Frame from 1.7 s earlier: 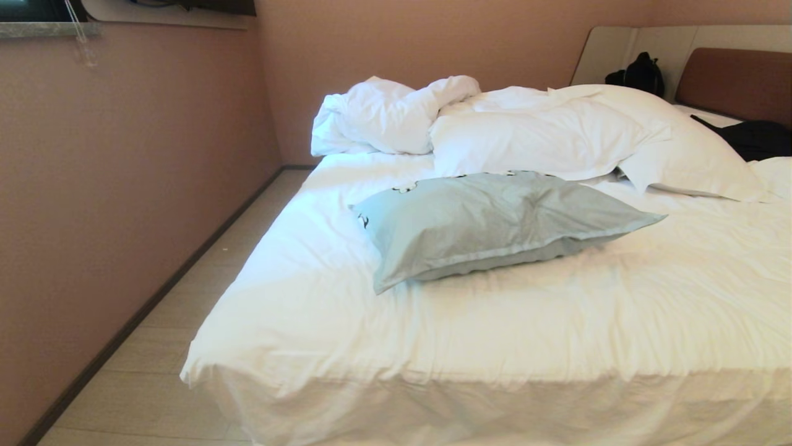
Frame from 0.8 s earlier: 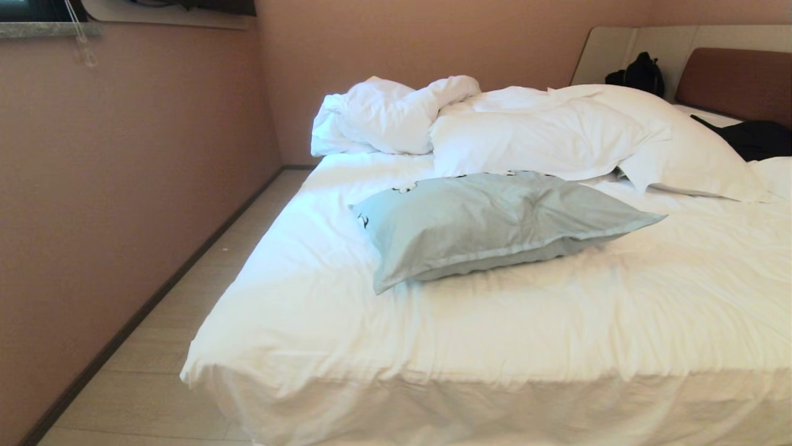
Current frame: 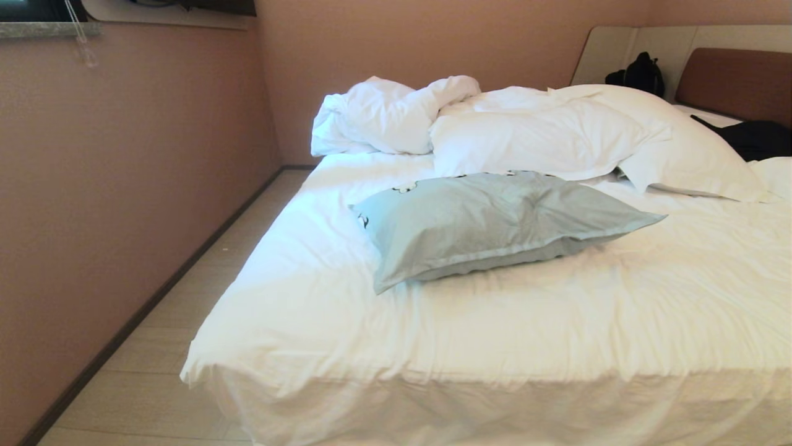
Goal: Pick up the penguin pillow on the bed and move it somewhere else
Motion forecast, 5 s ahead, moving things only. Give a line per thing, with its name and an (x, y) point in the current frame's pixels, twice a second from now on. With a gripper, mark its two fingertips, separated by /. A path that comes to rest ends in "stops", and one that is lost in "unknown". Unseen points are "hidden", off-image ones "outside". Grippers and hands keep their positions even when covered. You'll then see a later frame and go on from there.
robot's right gripper: outside (782, 304)/(782, 304) (671, 234)/(671, 234) (608, 207)/(608, 207) (568, 192)/(568, 192) (548, 192)/(572, 198) (571, 178)/(607, 189) (583, 169)/(622, 184) (554, 194)/(590, 211) (534, 217)/(568, 233) (545, 215)/(564, 225)

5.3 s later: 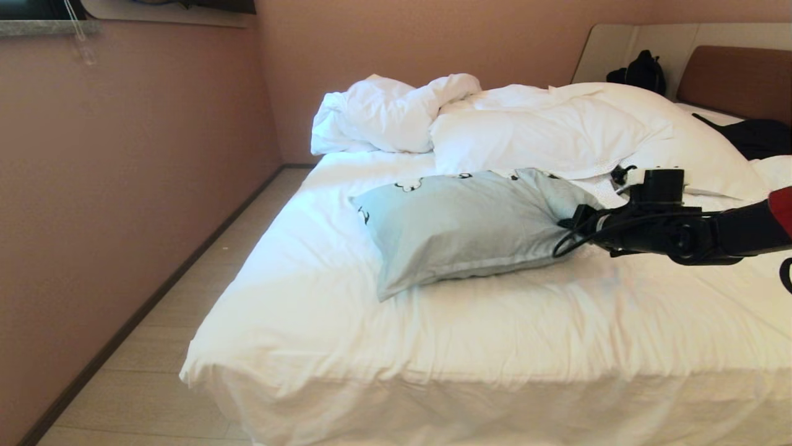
light blue penguin pillow: (480, 225) (497, 214) (558, 193) (628, 177) (670, 172) (684, 174) (688, 178) (686, 179) (680, 175) stops
robot's right gripper: (561, 204)/(564, 205) (583, 170)/(583, 171) (653, 111)/(653, 111) (736, 57)/(736, 58) outside outside stops

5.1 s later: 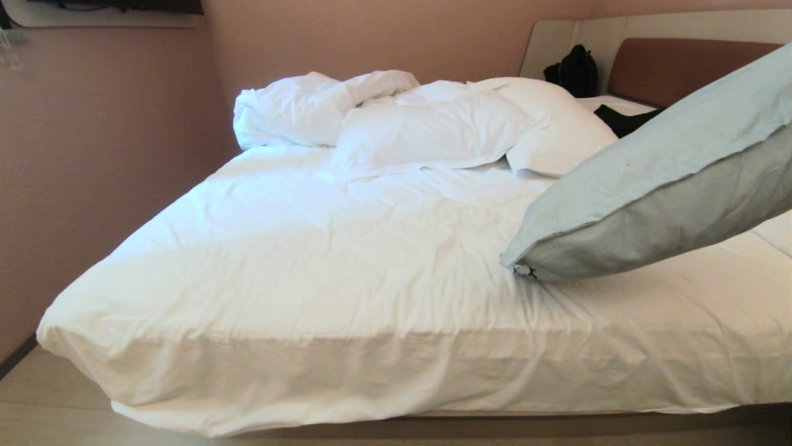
light blue penguin pillow: (679, 175) (679, 175) (680, 175) (681, 177) (679, 176) (679, 178) (679, 182) (678, 182) (676, 182) (679, 184) (674, 190)
robot's right gripper: outside outside outside outside outside outside outside outside outside outside (782, 44)/(782, 45)

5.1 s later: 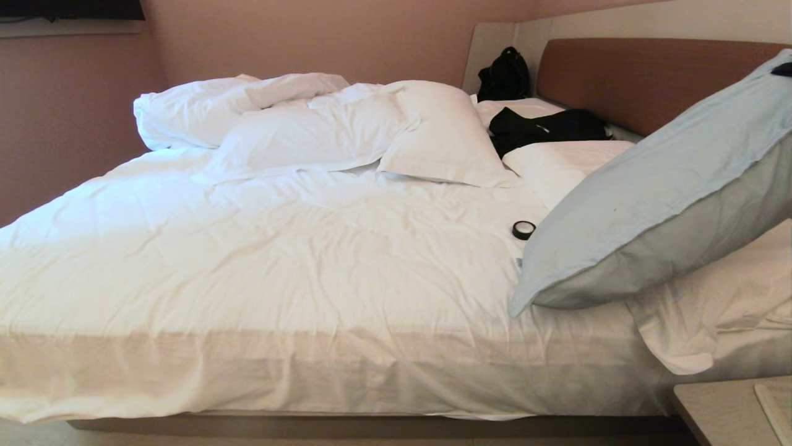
light blue penguin pillow: (673, 191) (653, 194) (656, 199) (667, 206) (673, 216) (674, 221) (659, 223) (648, 222) (655, 223) (669, 225) (668, 228)
robot's right gripper: (772, 51)/(772, 52) (711, 42)/(711, 42) (737, 50)/(737, 50) (752, 34)/(752, 35) (756, 31)/(756, 32) (753, 33)/(753, 33) (710, 66)/(710, 67) (662, 92)/(675, 109) (693, 65)/(719, 93) (694, 54)/(739, 84) (665, 98)/(720, 119)

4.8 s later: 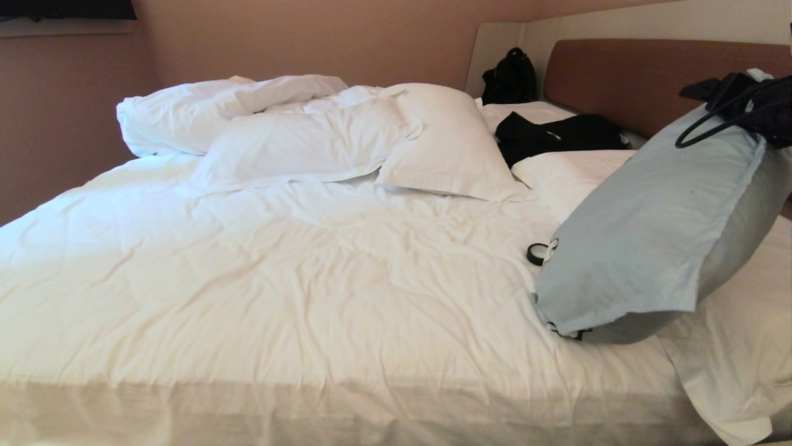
light blue penguin pillow: (669, 222) (667, 235) (669, 237) (674, 246) (684, 245) (698, 227) (705, 213) (703, 204) (684, 205) (665, 206) (648, 209)
robot's right gripper: (681, 69)/(734, 94) (656, 140)/(702, 152) (685, 138)/(690, 140) (685, 111)/(686, 111) (701, 84)/(702, 85) (722, 87)/(722, 88) outside outside outside (727, 35)/(728, 35) (687, 110)/(687, 110)

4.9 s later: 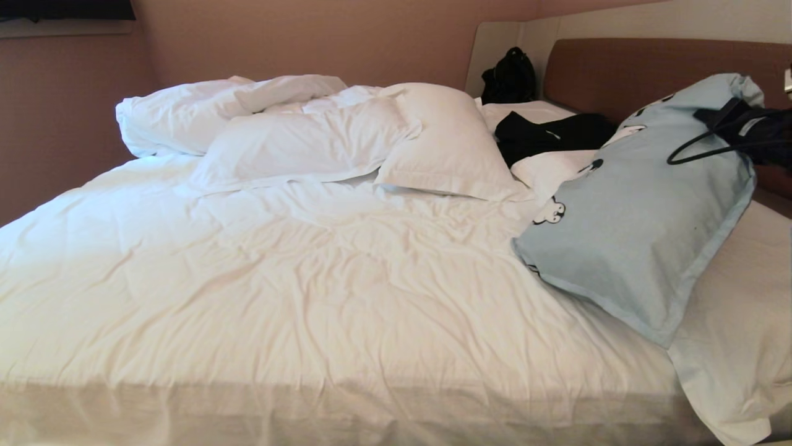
robot's right gripper: (693, 92)/(694, 92) (689, 124)/(708, 132) (746, 78)/(790, 96) (767, 68)/outside outside outside (773, 209)/(779, 225) (742, 189)/(748, 222) (726, 187)/(738, 227) (718, 186)/(732, 228) (709, 168)/(719, 212)

